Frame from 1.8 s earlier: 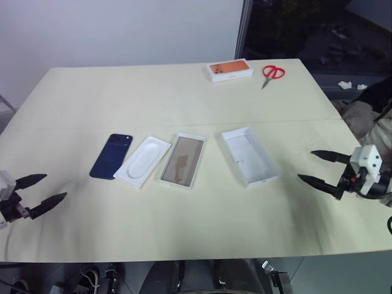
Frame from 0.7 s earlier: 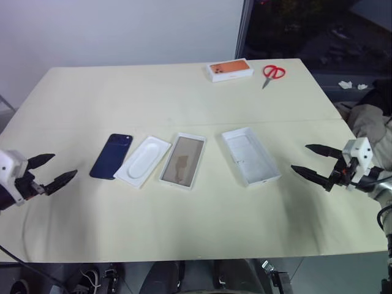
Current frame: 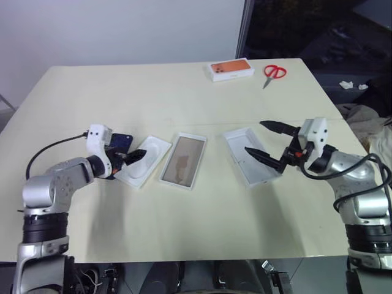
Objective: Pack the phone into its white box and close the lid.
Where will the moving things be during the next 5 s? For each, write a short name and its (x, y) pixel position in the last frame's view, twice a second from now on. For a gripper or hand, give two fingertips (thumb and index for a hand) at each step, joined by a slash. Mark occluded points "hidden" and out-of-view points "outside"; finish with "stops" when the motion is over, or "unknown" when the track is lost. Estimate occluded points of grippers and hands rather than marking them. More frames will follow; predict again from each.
white insert tray: (143, 161) (144, 161) (145, 162) (145, 162) (155, 155) (172, 154) (180, 157) stops
left gripper: (138, 153)/(147, 151) (142, 158)/(147, 154) (143, 160)/(146, 157) (135, 164)/(138, 162) (145, 156)/(148, 153) (162, 153)/(165, 151) (173, 155)/(177, 152) (169, 147)/(174, 146) (132, 140)/(146, 145) (120, 141)/(136, 148) (125, 148)/(138, 149)
right gripper: (259, 123)/(244, 148) (259, 124)/(244, 149) (259, 124)/(243, 148) (257, 119)/(241, 144) (247, 141)/(237, 169) (245, 147)/(235, 176) (246, 143)/(236, 172) (244, 133)/(231, 160) (210, 131)/(202, 144) (184, 150)/(182, 154) (185, 160)/(184, 162)

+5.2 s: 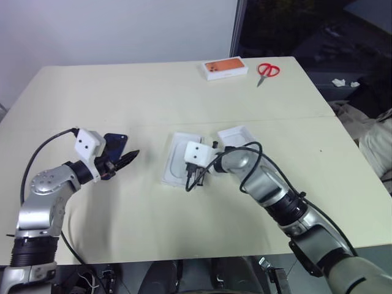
dark blue phone: (105, 156) (105, 156) (105, 156) (105, 156) (105, 156) (105, 156) (105, 156) (108, 157) (120, 161) (124, 161) (125, 159)
left gripper: (127, 152)/(140, 150) (126, 138)/(141, 149) (128, 139)/(143, 149) (128, 139)/(143, 149) (121, 142)/(140, 154) (90, 138)/(108, 144) (94, 147)/(101, 145) (98, 157)/(105, 156) (109, 162)/(115, 159) (114, 166)/(119, 163) (121, 166)/(126, 162)
right gripper: (187, 162)/(186, 165) (191, 163)/(190, 165) (186, 164)/(185, 167) (178, 154)/(178, 157) (202, 147)/(202, 149) (183, 135)/(183, 137) (181, 138)/(180, 140) (181, 139)/(181, 141) (141, 161)/(141, 163) (135, 165)/(135, 168) (137, 165)/(137, 167)

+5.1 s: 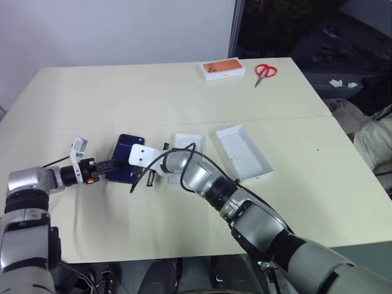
dark blue phone: (126, 159) (128, 153) (122, 153) (120, 146) (126, 135) (128, 136) (130, 138) (134, 133) (143, 136) (153, 157) (164, 165)
white insert tray: (187, 160) (187, 160) (188, 159) (190, 157) (190, 157) (192, 158) (191, 157) (178, 164) (171, 169) stops
white box base with brown interior: (187, 162) (187, 162) (188, 160) (190, 158) (190, 159) (192, 159) (191, 159) (178, 165) (171, 171) stops
left gripper: (123, 165)/(127, 162) (123, 162)/(128, 158) (118, 162)/(122, 158) (117, 153)/(120, 150) (122, 143)/(126, 139) (124, 144)/(128, 141) (127, 146)/(131, 142) (130, 141)/(134, 137) (139, 144)/(142, 140) (150, 165)/(153, 161) (160, 172)/(164, 168)
right gripper: (138, 165)/(137, 167) (139, 165)/(138, 167) (141, 147)/(139, 151) (158, 140)/(155, 153) (185, 171)/(184, 190) (188, 177)/(187, 186) (188, 177)/(187, 185) (175, 180)/(173, 195) (181, 175)/(177, 198) (209, 158)/(204, 178) (211, 142)/(203, 162)
human hand: outside outside outside outside outside outside (346, 136)/(353, 146) (376, 142)/(381, 154) (377, 142)/(383, 153) (375, 142)/(380, 152) (373, 141)/(379, 151)

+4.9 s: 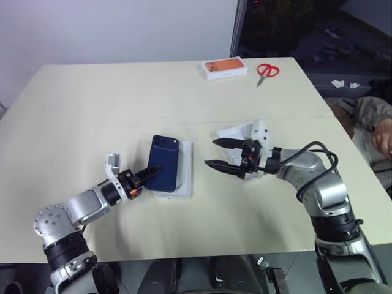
dark blue phone: (162, 164) (170, 169) (175, 167) stops
left gripper: (159, 171)/(162, 167) (165, 176)/(169, 173) (163, 173)/(171, 162) (162, 173)/(167, 168) (154, 165)/(159, 161) (154, 157)/(159, 153) (148, 148)/(156, 165) (155, 144)/(163, 162) (156, 144)/(165, 162) stops
right gripper: (212, 142)/(204, 162) (209, 142)/(202, 162) (207, 143)/(200, 164) (207, 144)/(200, 165) (206, 145)/(198, 165) (200, 140)/(189, 159) (227, 149)/(214, 163) (243, 151)/(226, 157) (236, 154)/(219, 159) (235, 157)/(219, 161) (236, 160)/(221, 165)
human hand: (373, 141)/(379, 151) (375, 142)/(380, 152) (379, 145)/(384, 154) (388, 146)/(391, 154) outside outside outside outside (386, 142)/(390, 152) (383, 141)/(388, 151) (379, 140)/(385, 151)

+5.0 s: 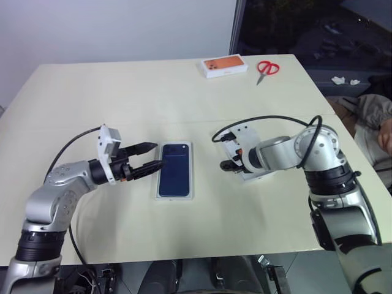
dark blue phone: (175, 170) (175, 170) (175, 170) (175, 170) (175, 170) (175, 170) (175, 170) (175, 170) (175, 170) (181, 169) (194, 169)
white insert tray: (175, 170) (175, 170) (175, 170) (175, 170) (175, 170) (175, 170) (175, 170) (175, 170) (175, 170) (181, 169) (194, 169)
white box base with brown interior: (175, 171) (175, 171) (175, 171) (175, 171) (175, 171) (175, 171) (175, 171) (175, 171) (175, 171) (182, 171) (194, 170)
white box lid: (246, 153) (242, 152) (222, 118) (196, 117) (200, 113) (243, 128) (272, 147) (274, 149) (274, 148) (278, 149) (283, 151)
left gripper: (158, 145)/(167, 162) (159, 144)/(168, 162) (155, 144)/(165, 160) (130, 140)/(141, 154) (132, 140)/(143, 154) (135, 142)/(146, 157) (137, 145)/(148, 159) (140, 154)/(148, 165) (149, 171)/(150, 173) (164, 173)/(164, 175) (176, 171)/(176, 173)
right gripper: (236, 160)/(221, 165) (228, 162)/(223, 165) (211, 127)/(207, 128) (193, 123)/(190, 122) (197, 117)/(195, 116) (232, 138)/(228, 138) (255, 143)/(249, 143) (241, 133)/(235, 132) (208, 159)/(206, 160) (202, 167)/(201, 169) (211, 169)/(210, 171)
human hand: (379, 140)/(385, 151) (378, 139)/(385, 150) (382, 140)/(387, 151) (388, 142)/(391, 151) outside outside outside outside outside outside outside

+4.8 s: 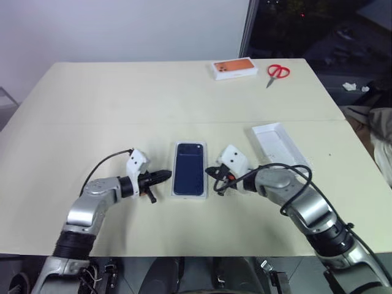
dark blue phone: (189, 169) (200, 169) (212, 169) (217, 169) (217, 168) (217, 167) (214, 167) stops
white insert tray: (189, 169) (201, 169) (212, 169) (217, 169) (217, 168) (217, 167) (215, 167) stops
white box base with brown interior: (189, 170) (201, 170) (212, 170) (217, 170) (217, 169) (217, 169) (215, 168) stops
left gripper: (171, 172)/(172, 174) (182, 170)/(183, 172) (194, 170)/(194, 172) (199, 167)/(199, 169) (199, 165)/(199, 167) (200, 163)/(201, 165) (187, 167)/(188, 169) (156, 146)/(166, 161) (153, 142)/(165, 161) (155, 145)/(167, 163) (156, 144)/(168, 162)
right gripper: (206, 169)/(205, 171) (218, 169)/(217, 171) (235, 169)/(234, 171) (239, 172)/(238, 174) (235, 174)/(234, 176) (236, 175)/(234, 177) (241, 162)/(238, 166) (261, 142)/(246, 156) (269, 148)/(251, 158) (267, 153)/(249, 157) (262, 155)/(255, 156)

